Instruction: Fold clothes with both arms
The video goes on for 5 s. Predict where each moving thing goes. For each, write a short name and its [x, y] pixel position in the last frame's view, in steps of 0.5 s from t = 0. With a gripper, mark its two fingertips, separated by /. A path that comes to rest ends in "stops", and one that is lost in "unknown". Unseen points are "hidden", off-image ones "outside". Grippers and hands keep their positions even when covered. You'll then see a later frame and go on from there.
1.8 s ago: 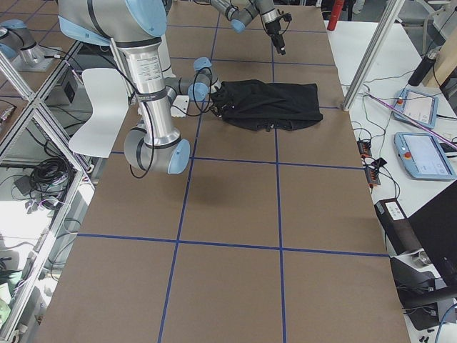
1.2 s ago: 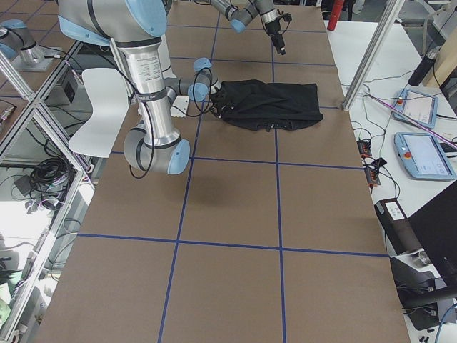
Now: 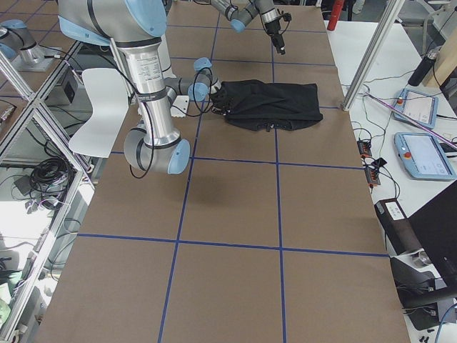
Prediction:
black garment: [271, 105] [269, 105] [268, 106] [268, 106] [267, 106] [267, 106] [265, 106] [259, 105] [258, 104] [263, 104] [267, 104]
robot's left gripper: [279, 53]/[283, 54] [270, 55]/[274, 55] [242, 70]/[248, 70] [227, 79]/[232, 80] [221, 83]/[224, 84] [218, 84]/[221, 85] [217, 85]/[217, 85] [208, 76]/[208, 76] [220, 60]/[220, 60] [256, 56]/[256, 56] [276, 64]/[276, 64]
robot's right gripper: [229, 116]/[228, 117] [226, 113]/[226, 113] [225, 113]/[225, 114] [224, 114]/[224, 114] [224, 114]/[223, 114] [224, 113]/[223, 114] [224, 113]/[224, 113] [220, 111]/[220, 111] [219, 101]/[218, 102] [250, 97]/[249, 97] [281, 102]/[280, 103]

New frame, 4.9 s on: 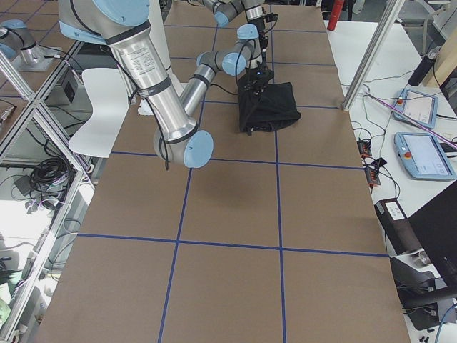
robot's left gripper: [271, 61]/[271, 61] [296, 67]/[297, 67] [305, 59]/[312, 60] [294, 46]/[296, 50] [283, 18]/[279, 25] outside/[273, 2] outside outside outside outside outside
robot's right gripper: [272, 99]/[271, 100] [304, 108]/[301, 111] [320, 98]/[309, 108] [319, 113]/[309, 125] [305, 151]/[303, 169] [291, 176]/[295, 197] [276, 172]/[280, 193] [273, 168]/[278, 189] [272, 171]/[276, 192] [270, 164]/[275, 185] [256, 173]/[259, 194]

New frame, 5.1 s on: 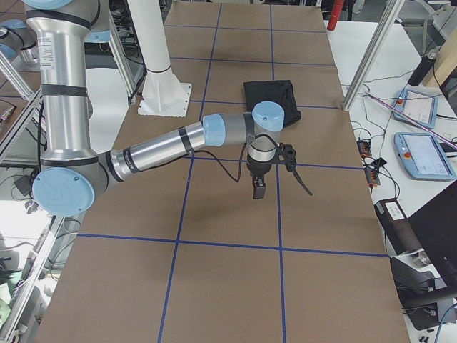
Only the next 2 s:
robot's right gripper: [252, 178]/[255, 199] [248, 195]/[248, 218] [248, 202]/[248, 224] [251, 200]/[251, 223] [252, 196]/[252, 219]

